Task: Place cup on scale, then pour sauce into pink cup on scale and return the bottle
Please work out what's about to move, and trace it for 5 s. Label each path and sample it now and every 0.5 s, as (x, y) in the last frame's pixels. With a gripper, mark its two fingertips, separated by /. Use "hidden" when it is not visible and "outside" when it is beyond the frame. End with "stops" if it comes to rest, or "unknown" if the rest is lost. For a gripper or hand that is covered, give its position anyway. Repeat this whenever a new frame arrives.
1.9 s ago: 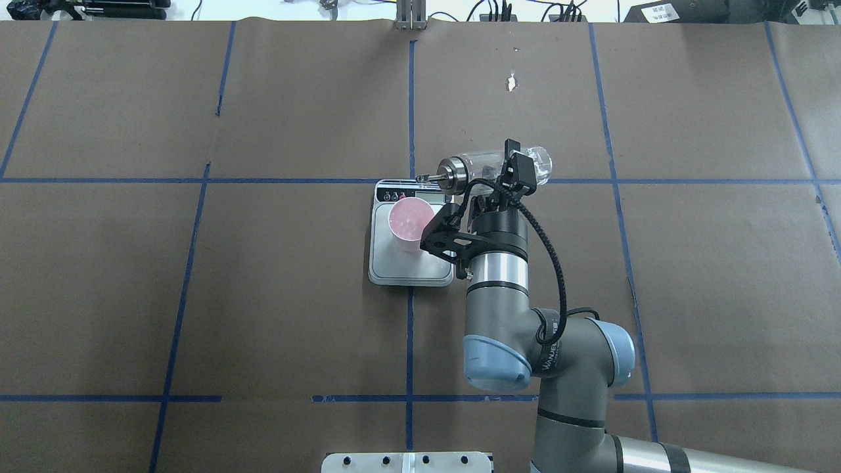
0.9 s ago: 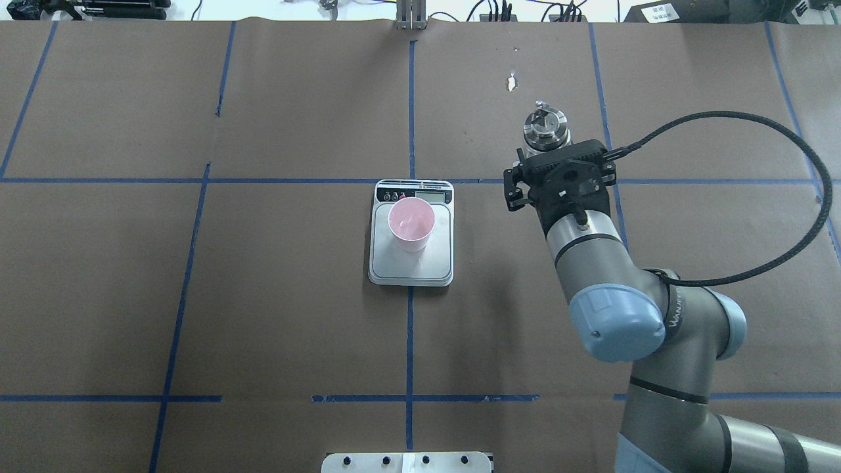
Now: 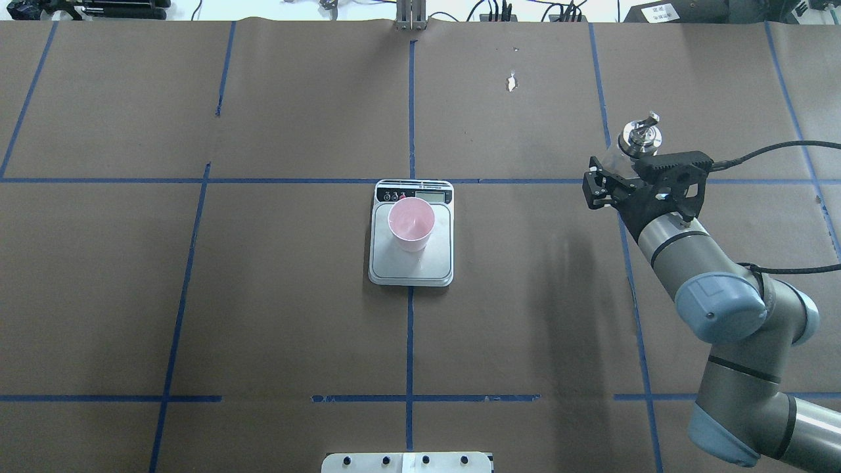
clear glass sauce bottle with metal spout: (624, 156) (658, 184) (660, 188) (658, 191) (653, 195) (649, 199) (649, 200) (649, 202) (647, 205) stops
robot's right gripper: (599, 165)/(635, 161) (630, 187)/(664, 184) (631, 195)/(666, 190) (625, 194)/(660, 191) (620, 194)/(653, 193) (621, 197)/(654, 197) (619, 198)/(653, 197) (621, 200)/(656, 199) (620, 201)/(662, 199) stops

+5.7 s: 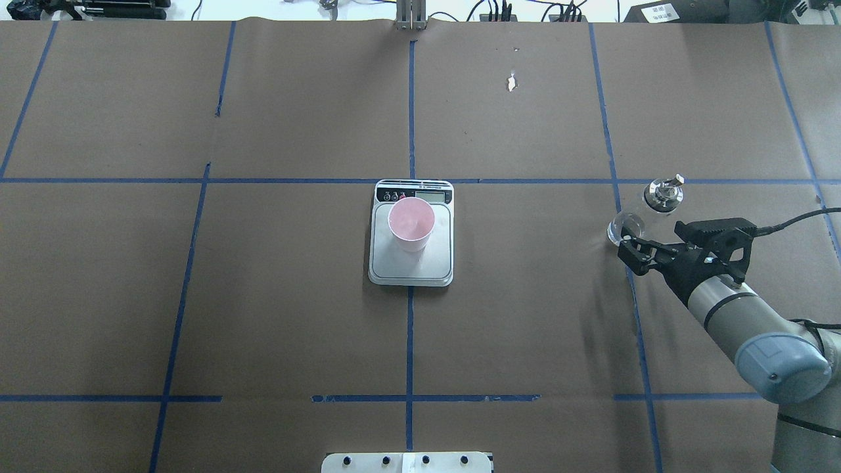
robot's right gripper: (625, 229)/(674, 225) (649, 249)/(701, 242) (659, 243)/(721, 234) (690, 218)/(753, 210) (749, 165)/(808, 153) (814, 140)/outside outside outside outside outside outside

